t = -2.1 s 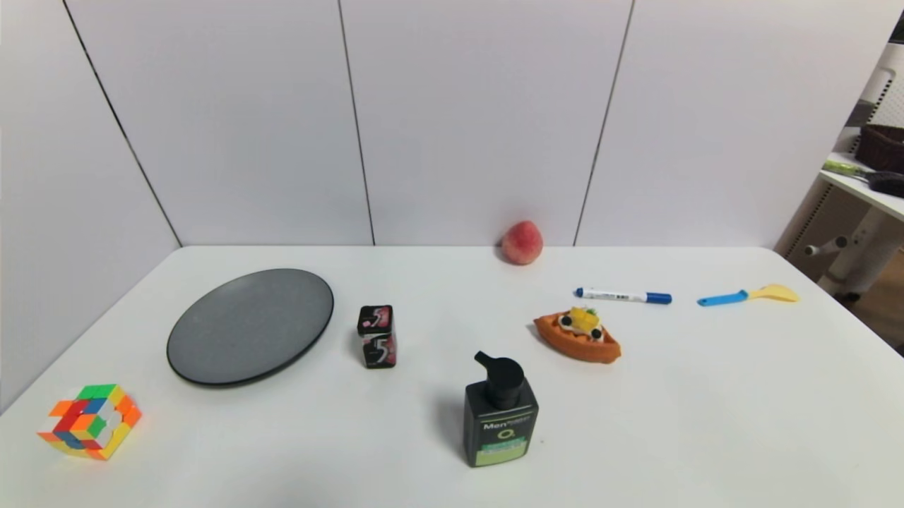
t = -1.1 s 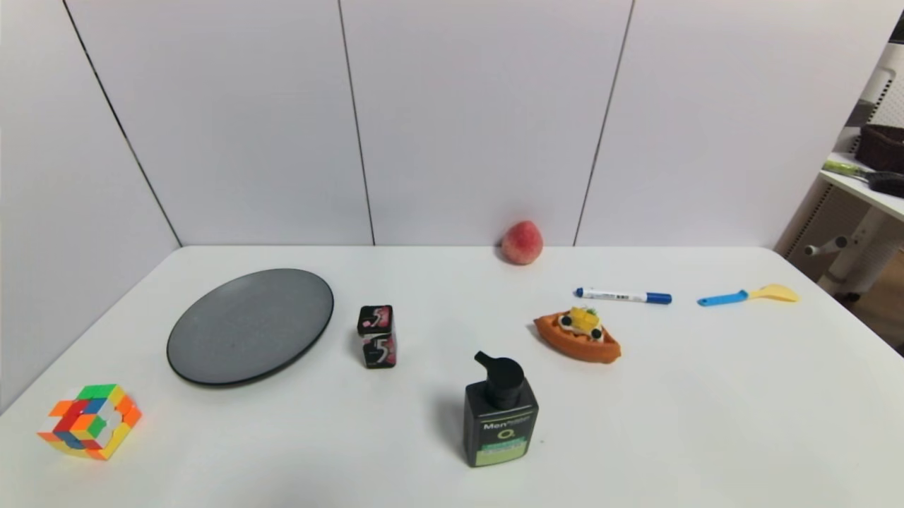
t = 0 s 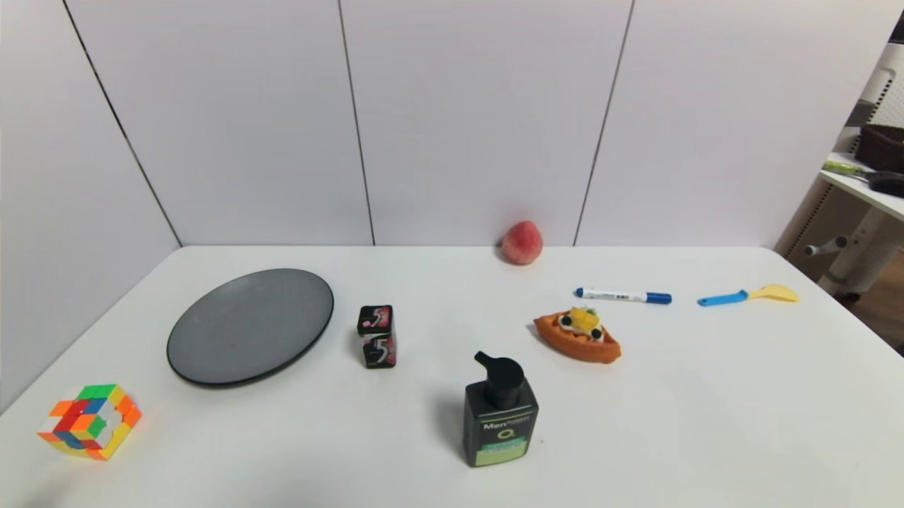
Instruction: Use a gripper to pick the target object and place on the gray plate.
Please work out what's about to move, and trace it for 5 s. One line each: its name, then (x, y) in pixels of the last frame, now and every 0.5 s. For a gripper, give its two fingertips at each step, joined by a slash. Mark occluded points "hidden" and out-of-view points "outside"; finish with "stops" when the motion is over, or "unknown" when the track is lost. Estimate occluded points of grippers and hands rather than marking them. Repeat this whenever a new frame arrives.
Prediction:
robot's left gripper: outside (157, 387)/(218, 471) (315, 345)/(363, 418) (376, 356)/(424, 431) (422, 366)/(473, 443) (440, 371)/(492, 451) (465, 376)/(520, 457) (478, 366)/(534, 442) (487, 369)/(543, 445) (501, 386)/(527, 421) (504, 385)/(524, 412)

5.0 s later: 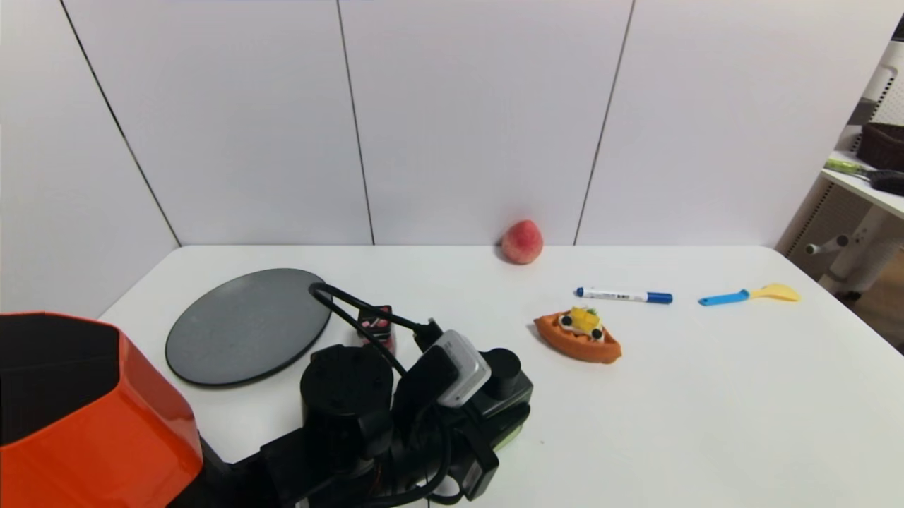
black pump bottle with green label: (494, 402) (451, 348) (370, 271) (315, 248) (283, 264) (251, 280) (247, 290) stops
robot's left gripper: (504, 385)/(524, 412) (470, 331)/(492, 354) (387, 252)/(409, 267) (275, 206)/(298, 215) (235, 226)/(258, 231) (247, 267)/(268, 271) (244, 282)/(265, 286) (244, 284)/(266, 288) (230, 282)/(276, 290) (190, 281)/(253, 293) (72, 306)/(165, 326)

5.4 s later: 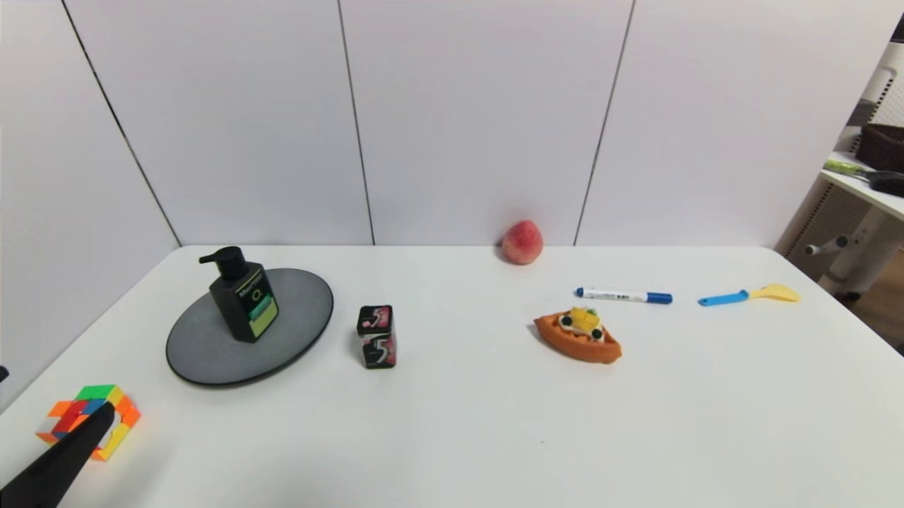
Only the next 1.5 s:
robot's left gripper: outside/(83, 415) outside outside outside

